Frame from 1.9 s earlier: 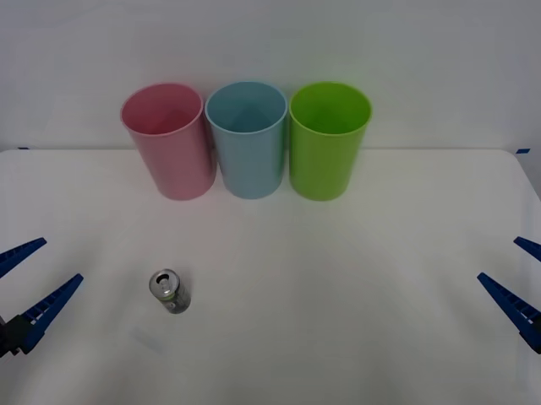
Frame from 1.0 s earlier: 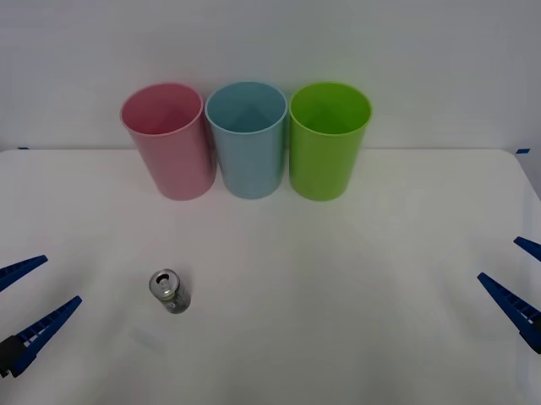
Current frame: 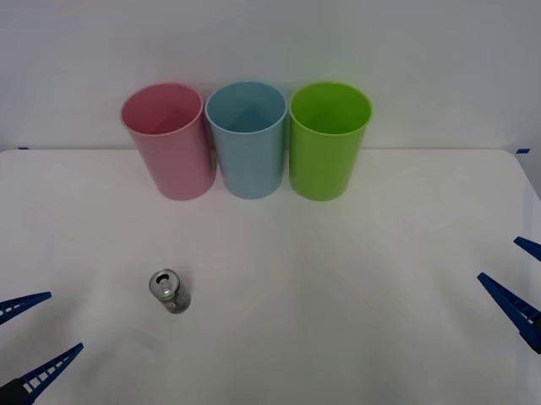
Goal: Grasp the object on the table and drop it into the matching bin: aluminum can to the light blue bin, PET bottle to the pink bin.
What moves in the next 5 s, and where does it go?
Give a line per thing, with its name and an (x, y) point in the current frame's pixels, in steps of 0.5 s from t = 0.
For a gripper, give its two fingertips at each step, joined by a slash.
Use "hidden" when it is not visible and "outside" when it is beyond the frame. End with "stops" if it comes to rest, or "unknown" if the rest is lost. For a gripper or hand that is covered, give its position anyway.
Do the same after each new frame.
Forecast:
robot's left gripper: (78, 345)/(49, 297) (99, 356)/(69, 309) (123, 355)/(91, 311) (146, 343)/(112, 304) (164, 332)/(130, 295) (178, 321)/(145, 286) (192, 314)/(159, 280) (201, 308)/(168, 275) (204, 306)/(172, 273) (196, 296)/(179, 279) (184, 287)/(181, 285)

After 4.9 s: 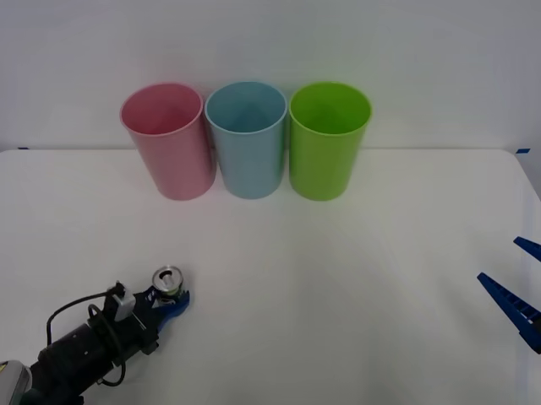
black Pepsi aluminum can: (170, 288) (150, 289) (118, 284) (101, 261) (94, 220) (103, 171) (140, 122) (183, 86) (207, 63) (222, 43) (224, 35)
robot's left gripper: (186, 287)/(184, 285) (168, 287)/(165, 285) (138, 279)/(136, 277) (124, 254)/(122, 252) (121, 213)/(119, 211) (125, 166)/(122, 165) (160, 114)/(157, 113) (201, 80)/(198, 79) (223, 57)/(220, 56) (237, 40)/(234, 39) (238, 31)/(235, 30)

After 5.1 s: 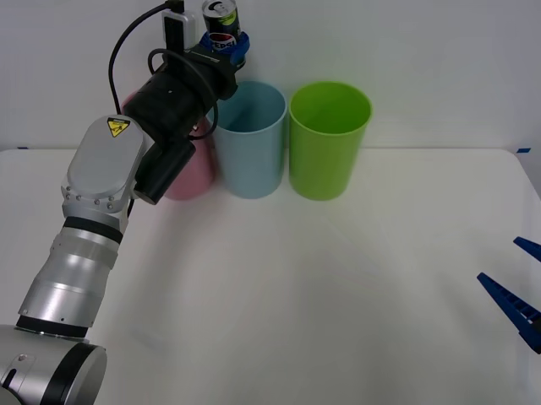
robot's left gripper: (238, 31)/(234, 30) (252, 35)/(222, 26) (265, 38)/(214, 25) (256, 47)/(207, 35) (234, 63)/(186, 55) (192, 82)/(145, 76) (148, 115)/(103, 107) (119, 170)/(76, 152) (102, 224)/(64, 192) (74, 267)/(38, 224) (63, 285)/(25, 240)

